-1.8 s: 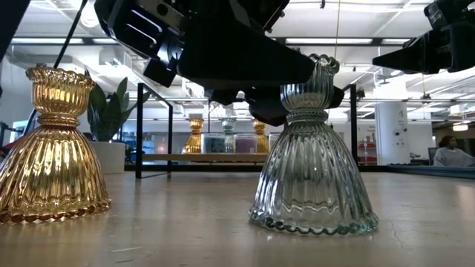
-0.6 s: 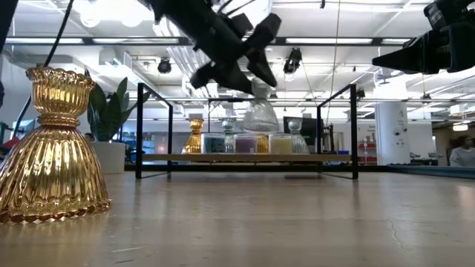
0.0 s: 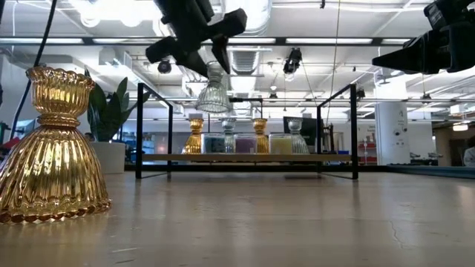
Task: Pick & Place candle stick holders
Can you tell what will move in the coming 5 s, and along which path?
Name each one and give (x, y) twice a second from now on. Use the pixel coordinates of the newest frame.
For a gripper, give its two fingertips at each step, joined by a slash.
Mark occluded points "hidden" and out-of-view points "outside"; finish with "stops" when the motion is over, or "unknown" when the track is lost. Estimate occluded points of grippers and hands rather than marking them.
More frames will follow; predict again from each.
clear ribbed glass candlestick holder: (215, 88) (211, 96) (208, 105) (204, 114) (196, 120) (189, 126) (184, 130) stops
robot's left gripper: (212, 73)/(227, 67) (191, 78)/(207, 73) (191, 97)/(208, 93) (199, 100)/(216, 94) (188, 102)/(204, 98) (181, 114)/(197, 111) (180, 115)/(196, 112) (179, 115)/(196, 113) (178, 114)/(197, 111) (185, 95)/(205, 92) (194, 32)/(212, 29)

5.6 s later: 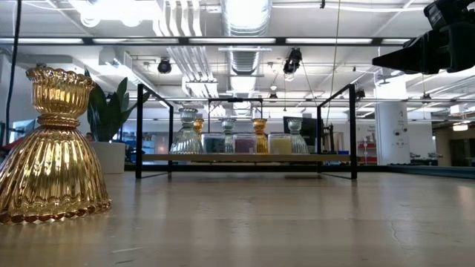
gold ribbed candlestick holder: (54, 145) (54, 145) (54, 145) (54, 145) (54, 145) (54, 145) (54, 145) (54, 145) (54, 145) (54, 140) (75, 127)
robot's left gripper: outside outside outside (69, 32)/outside (99, 61)/(69, 33) (62, 52)/(23, 16) (7, 104)/outside (60, 143)/outside (102, 148)/(23, 121) (116, 157)/(62, 141) (135, 129)/(110, 119)
robot's right gripper: (372, 62)/(372, 62) (372, 62)/(372, 62) (371, 34)/(371, 34) (366, 14)/(366, 14) outside outside outside outside outside outside outside

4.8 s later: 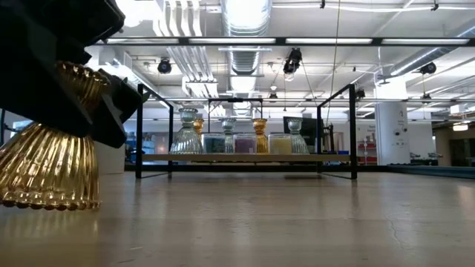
gold ribbed candlestick holder: (53, 138) (111, 92) (148, 47) hidden hidden hidden hidden hidden hidden hidden hidden
robot's left gripper: (115, 141)/(86, 130) (159, 112)/(139, 101) outside outside outside outside outside outside outside outside outside

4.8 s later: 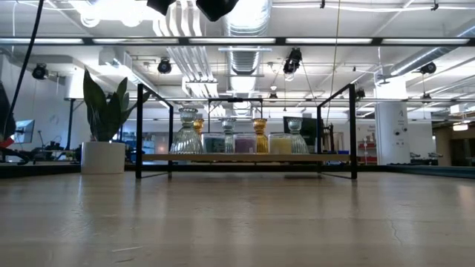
gold ribbed candlestick holder: hidden hidden (300, 52) (307, 89) (312, 111) (311, 122) (312, 129) stops
robot's left gripper: outside outside outside outside outside (126, 24)/(120, 4) (118, 43)/(113, 25) stops
robot's right gripper: outside outside (304, 27)/(304, 27) (306, 69)/(305, 69) (311, 94)/(310, 94) (311, 106)/(311, 106) (309, 110)/(309, 110) (312, 115)/(312, 115) (310, 116)/(309, 116) stops

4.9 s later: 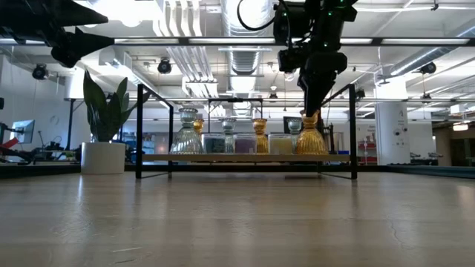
robot's left gripper: (118, 46)/(113, 27) (118, 46)/(113, 27) (118, 47)/(113, 29) (118, 47)/(113, 29) (118, 47)/(113, 29) (118, 47)/(113, 29) (118, 48)/(114, 30) (118, 49)/(114, 30) (117, 66)/(93, 50) (126, 78)/(111, 62) (126, 78)/(111, 61)
robot's right gripper: (307, 116)/(306, 117) (303, 106)/(301, 107) (311, 50)/(311, 55) outside (368, 29)/(368, 29) (380, 64)/(380, 64) (369, 68)/(369, 68) stops

